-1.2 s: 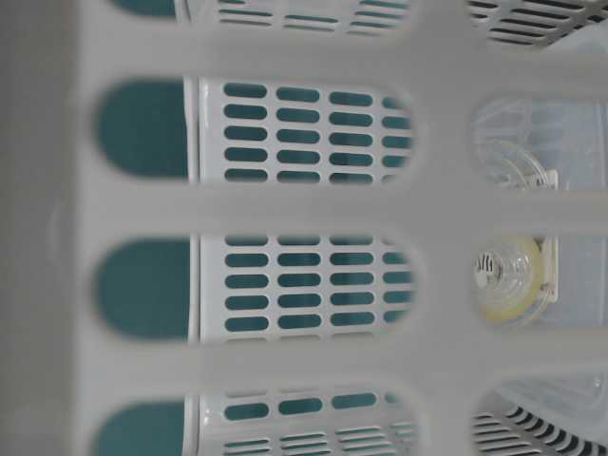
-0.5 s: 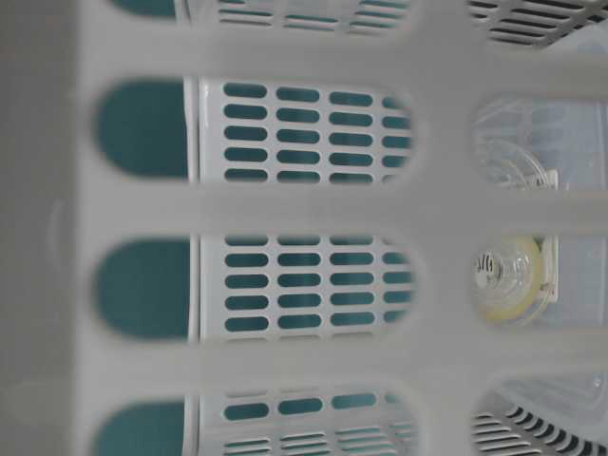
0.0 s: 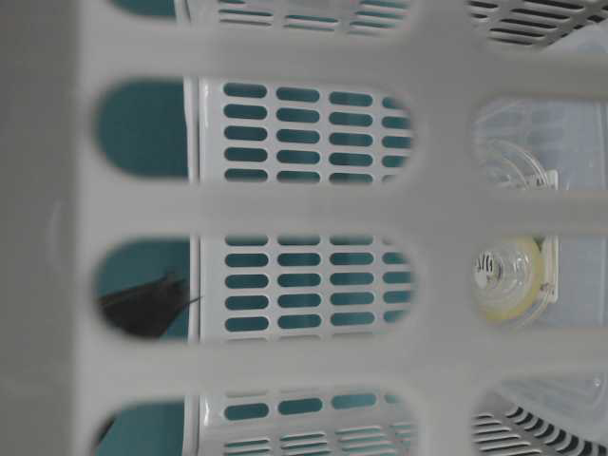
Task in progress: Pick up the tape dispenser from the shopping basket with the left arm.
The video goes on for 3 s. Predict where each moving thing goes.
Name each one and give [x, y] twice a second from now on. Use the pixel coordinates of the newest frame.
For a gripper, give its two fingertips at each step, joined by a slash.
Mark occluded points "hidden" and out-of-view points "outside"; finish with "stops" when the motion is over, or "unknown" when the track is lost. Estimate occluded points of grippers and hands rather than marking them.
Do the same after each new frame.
clear tape dispenser with yellowish tape: [499, 234] [499, 234] [489, 233] [279, 211] [101, 205] [89, 204] [95, 203]
black and white gripper: [202, 297]/[176, 274] [398, 270]/[360, 250] [524, 290]/[491, 269] [302, 254]/[284, 248] [108, 226]/[96, 222] [92, 222]/[80, 217] [97, 221]/[86, 216]

